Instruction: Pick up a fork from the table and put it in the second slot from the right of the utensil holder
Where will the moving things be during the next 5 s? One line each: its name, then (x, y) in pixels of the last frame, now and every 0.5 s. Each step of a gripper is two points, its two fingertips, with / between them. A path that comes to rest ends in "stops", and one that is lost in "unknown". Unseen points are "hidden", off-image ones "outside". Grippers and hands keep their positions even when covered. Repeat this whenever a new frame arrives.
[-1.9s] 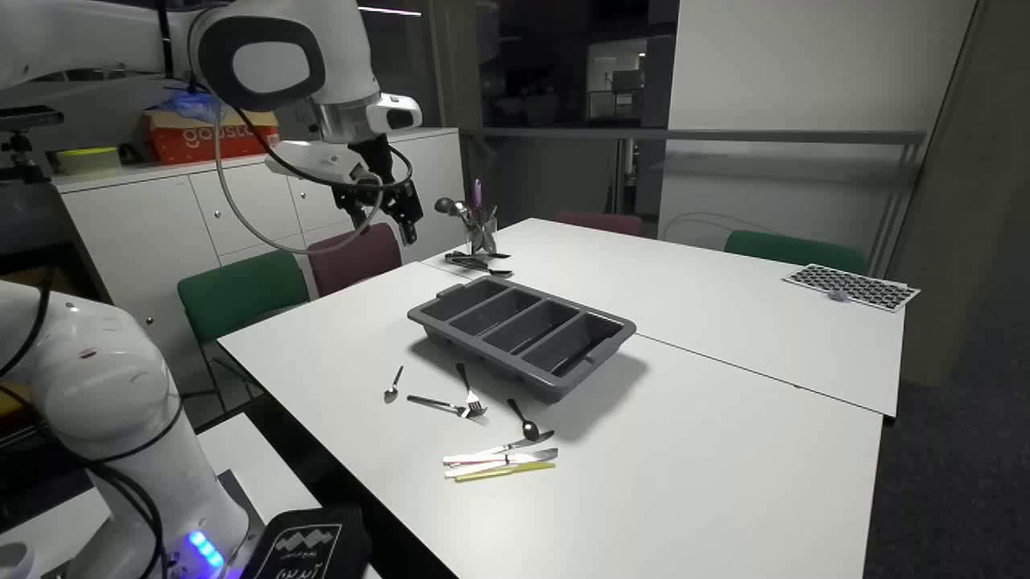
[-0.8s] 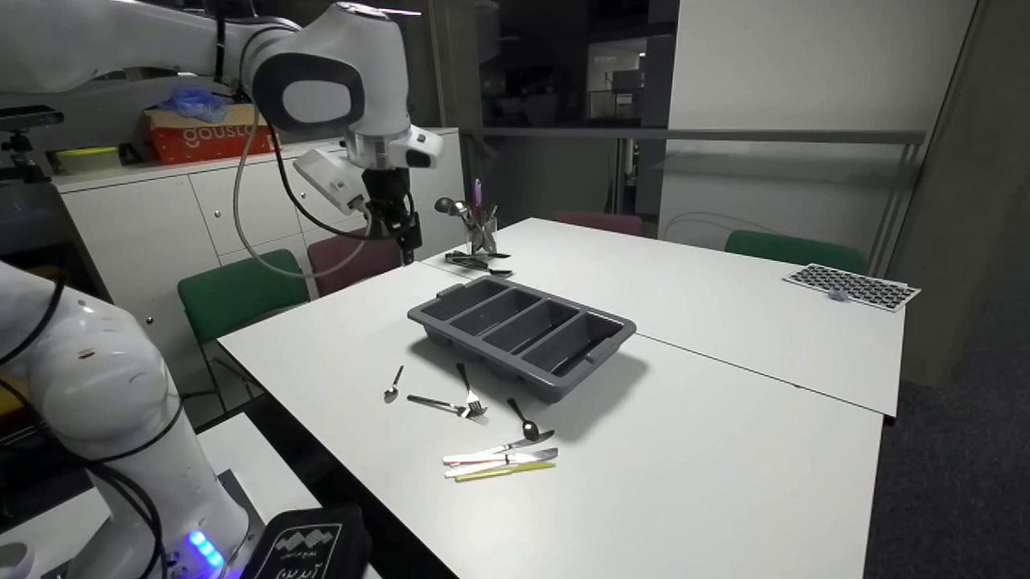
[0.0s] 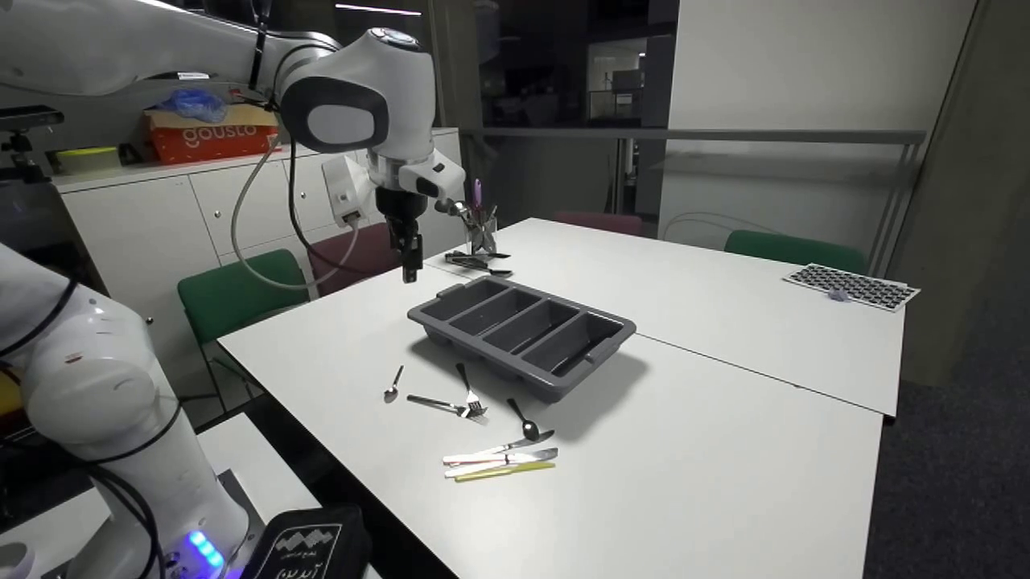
gripper: (411, 282)/(399, 250) (408, 298)/(398, 266) (411, 329)/(411, 299) (424, 341)/(431, 314) (425, 342)/(432, 316) (433, 360)/(446, 335) (437, 381)/(453, 358) (434, 388)/(452, 365) (443, 399)/(459, 376) (446, 402)/(463, 380) (441, 406)/(458, 384)

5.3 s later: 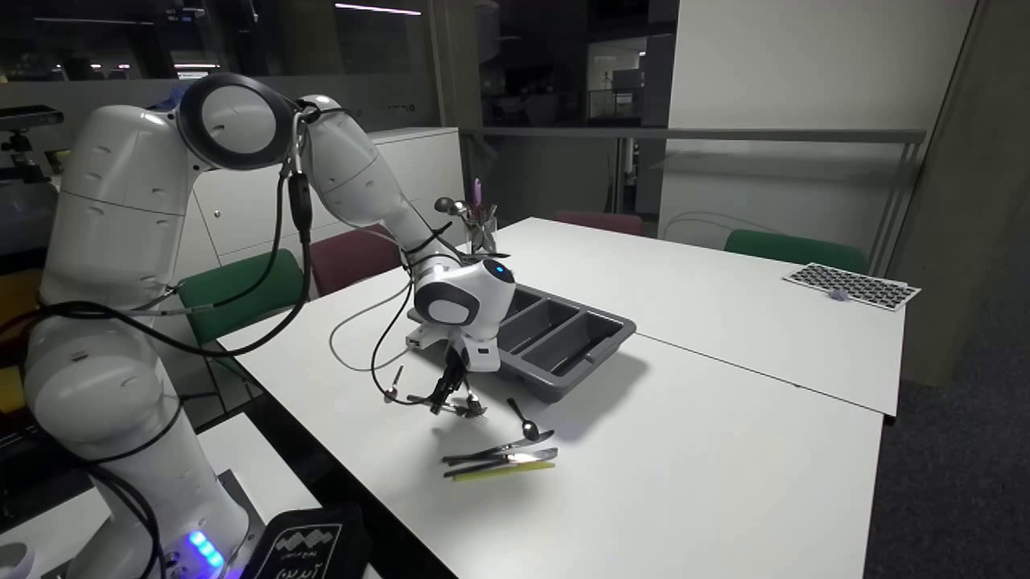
silver fork: (444, 405) (444, 405) (441, 407) (440, 407) (439, 400) (436, 386) (438, 384) (460, 377) (482, 365) (454, 354) (441, 344)
gripper: (436, 413)/(454, 391) (435, 417)/(450, 398) (439, 413)/(444, 407) (441, 411)/(443, 409) (442, 402)/(443, 400) (438, 389)/(440, 387) (444, 383)/(444, 382) (470, 373)/(468, 372) (494, 358)/(492, 357) (467, 350)/(464, 349) (443, 341)/(442, 339)

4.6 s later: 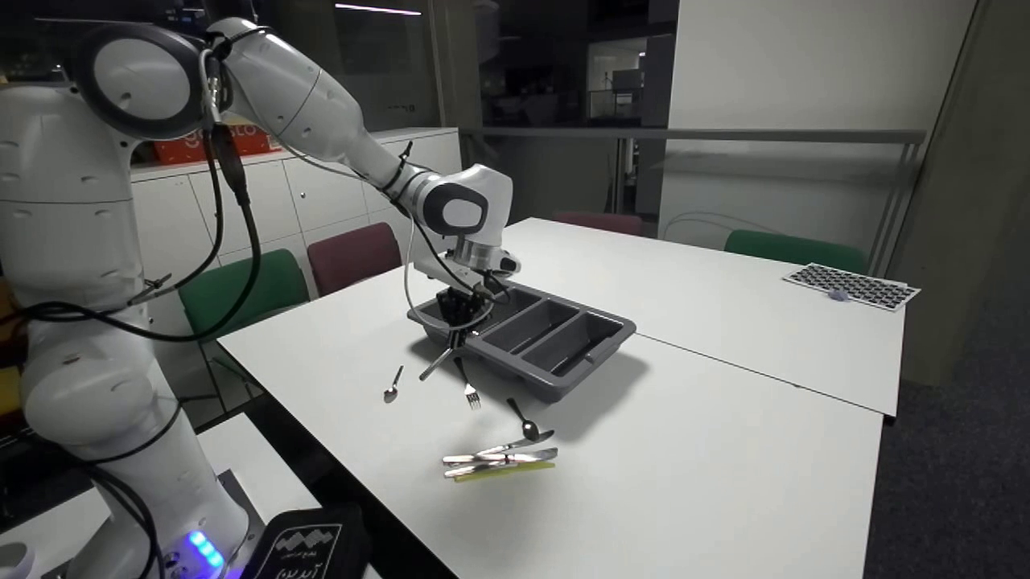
silver fork: (447, 352) (439, 341) (442, 340) (450, 343) (458, 347) (470, 347) (477, 349) (476, 351) (482, 333) (489, 303) (495, 294)
gripper: (458, 349)/(455, 347) (444, 341)/(442, 339) (452, 340)/(451, 338) (460, 342)/(459, 341) (468, 346)/(467, 345) (484, 342)/(481, 342) (485, 343)/(482, 342) (484, 345)/(481, 345) (491, 330)/(488, 329) (498, 291)/(495, 291) (497, 293)/(493, 292)

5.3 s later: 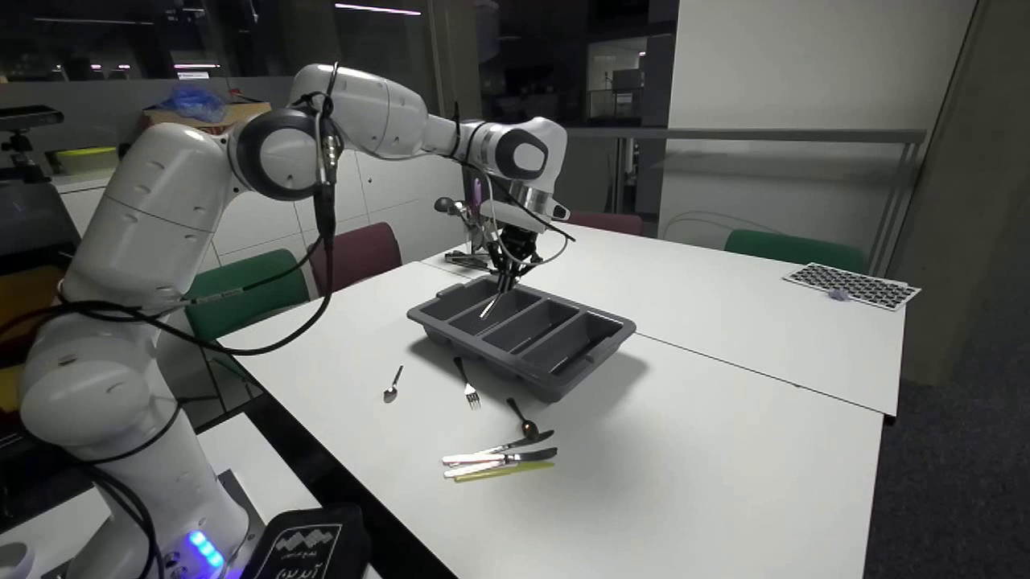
silver fork: (499, 294) (506, 302) (518, 314) (523, 315) hidden hidden hidden hidden hidden hidden hidden
gripper: (506, 293)/(503, 292) (514, 296)/(511, 294) (527, 313)/(524, 312) (533, 315)/(530, 314) (531, 314)/(528, 313) (538, 316)/(523, 309) (551, 305)/(521, 293) (571, 293)/(538, 294) (574, 296)/(543, 297) (558, 304)/(528, 302) (535, 295)/(508, 292)

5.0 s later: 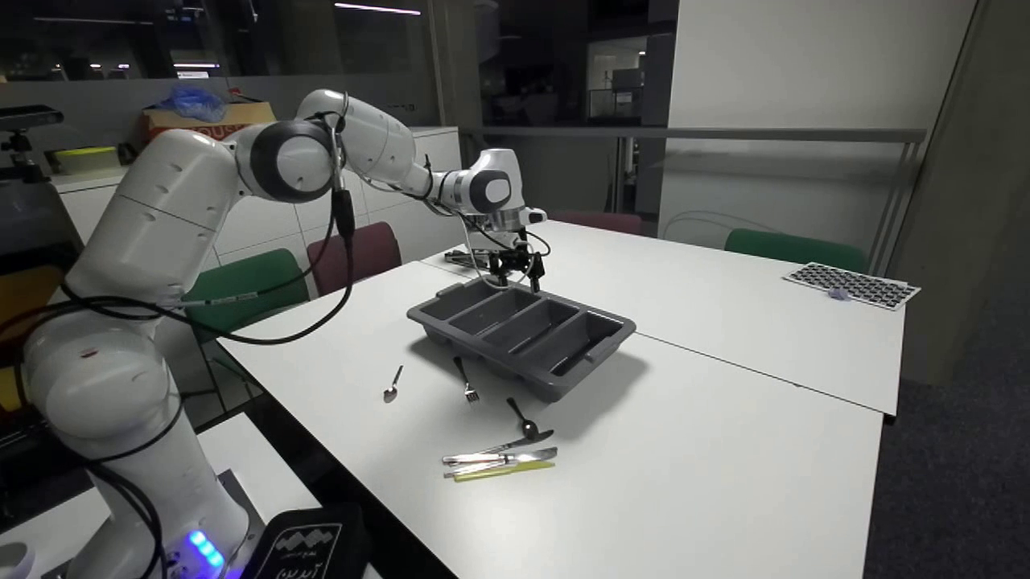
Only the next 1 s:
gripper: (535, 295)/(508, 292) (494, 286)/(469, 283) (453, 287)/(431, 283)

